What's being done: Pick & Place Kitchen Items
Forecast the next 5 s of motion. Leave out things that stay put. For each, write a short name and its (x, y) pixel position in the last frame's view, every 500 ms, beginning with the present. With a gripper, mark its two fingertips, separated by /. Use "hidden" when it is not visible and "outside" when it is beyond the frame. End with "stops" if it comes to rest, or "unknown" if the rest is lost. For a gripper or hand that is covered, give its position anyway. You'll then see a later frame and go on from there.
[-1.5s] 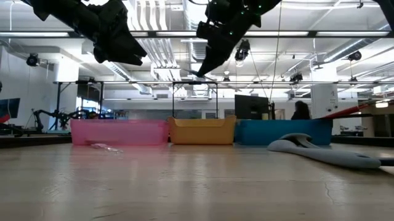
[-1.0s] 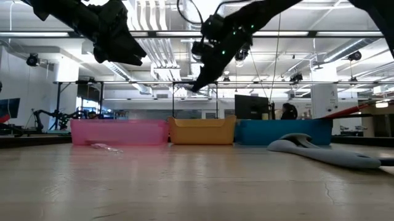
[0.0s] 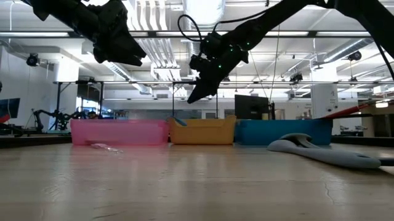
black serving spoon: (332, 149) (332, 149) (332, 149) (332, 149) (332, 149) (332, 149) (332, 149) (332, 149) (331, 149) (328, 142) (320, 112)
robot's left gripper: (140, 64)/(144, 56) (140, 64)/(144, 56) (140, 65)/(144, 57) (140, 65)/(144, 57) (140, 65)/(144, 57) (147, 54)/(150, 47) (149, 50)/(151, 45) (151, 45)/(152, 42) stops
robot's right gripper: (187, 101)/(187, 101) (179, 118)/(179, 118) (193, 109)/(193, 109) (231, 68)/(231, 68) (270, 50)/(270, 51) (299, 70)/(299, 70) (318, 93)/(318, 94) (310, 138)/(325, 136) (292, 148)/(313, 145) (310, 166)/(315, 165) (308, 131)/(311, 131)

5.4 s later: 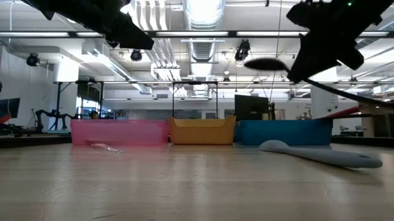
black serving spoon: (310, 82) (281, 47) (254, 23) (257, 23) (259, 25) (258, 26) (256, 28) (247, 34) (235, 42) (227, 28) (237, 7)
robot's left gripper: (151, 48)/(153, 44) (152, 56)/(156, 49) (169, 36)/(167, 20) (179, 27)/(174, 9) (190, 12)/outside (206, 14)/outside (203, 2)/(203, 1) (200, 5)/(200, 4) (187, 38)/(186, 38) (163, 27)/(163, 28) (147, 11)/(147, 12)
robot's right gripper: (290, 80)/(293, 82) (259, 32)/(261, 31) (237, 19)/(238, 14) (242, 21)/(243, 17) (241, 21)/(243, 17) (241, 26)/(242, 21) (240, 28)/(241, 24) (242, 21)/(244, 9) outside outside outside/(286, 2)

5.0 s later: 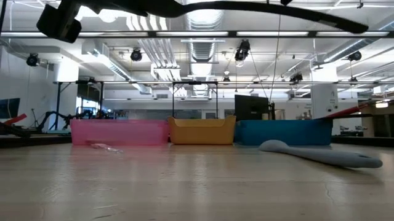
black serving spoon: (237, 7) (233, 12) (230, 15) (227, 19) (243, 33) (264, 49) (284, 65) (293, 92) (299, 108) (302, 117) (303, 119)
robot's left gripper: (147, 11)/(147, 12) (146, 13)/(146, 14) (146, 14)/(146, 14) (147, 12)/(144, 16) (152, 10)/(147, 20) stops
robot's right gripper: outside/(286, 2) outside/(288, 13) (298, 29)/(287, 39) (294, 33)/(290, 36) (323, 39)/(320, 40) (307, 39)/(307, 39) (306, 63)/(307, 63) (320, 89)/(321, 89) (317, 107)/(318, 107) (321, 118)/(322, 118) (310, 105)/(316, 105)

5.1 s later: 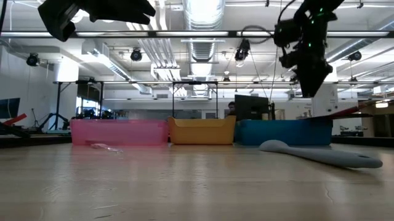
metal table knife: hidden hidden hidden hidden hidden hidden (52, 194) (86, 121) (106, 43) (121, 24) (127, 47)
robot's left gripper: (152, 13)/(148, 19) (141, 22)/(136, 28) outside (29, 25)/outside outside outside outside (21, 133)/(11, 135) (91, 40)/(87, 41) (110, 33)/(108, 34) (116, 53)/(115, 53)
robot's right gripper: (305, 97)/(312, 98) (289, 46)/(292, 51) (289, 41)/(290, 45) (288, 45)/(289, 47) stops

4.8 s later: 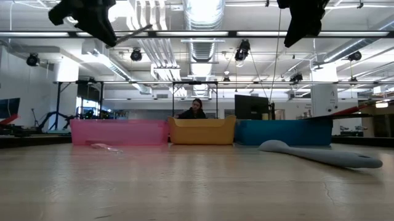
metal table knife: (128, 37) (126, 63) (119, 81) (113, 99) hidden hidden hidden hidden hidden hidden hidden
robot's left gripper: (115, 43)/(114, 44) (112, 66)/(111, 66) (102, 93)/(101, 93) (98, 104)/(98, 104) (93, 123)/(92, 123) (87, 134)/(87, 134) (86, 131)/(87, 131) (97, 111)/(98, 109) (107, 93)/(104, 89) (103, 92)/(96, 87) (96, 115)/(91, 114)

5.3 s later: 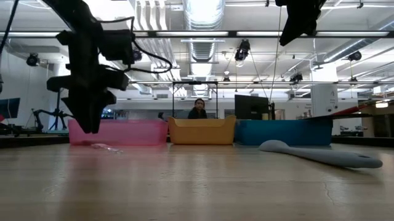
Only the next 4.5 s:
pink spatula with clear handle: (103, 147) (101, 147) (100, 148) (103, 147) (116, 144) (134, 127) (148, 95) (177, 44) (182, 40) (191, 48)
robot's left gripper: (93, 132)/(86, 132) (99, 140)/(88, 143) (102, 144)/(91, 150) (107, 146)/(92, 150) (98, 160)/(83, 162) (101, 149)/(99, 150) (131, 107)/(130, 107) (173, 65)/(173, 64) (177, 53)/(177, 52) (186, 53)/(186, 52)
robot's right gripper: (282, 43)/(282, 45) (282, 43)/(282, 45) (280, 44)/(281, 47) (279, 43)/(280, 47) (279, 44)/(279, 46) (279, 44)/(279, 46) (279, 44)/(280, 47) (272, 48)/(272, 50) (255, 50)/(255, 51) (259, 52)/(258, 55)

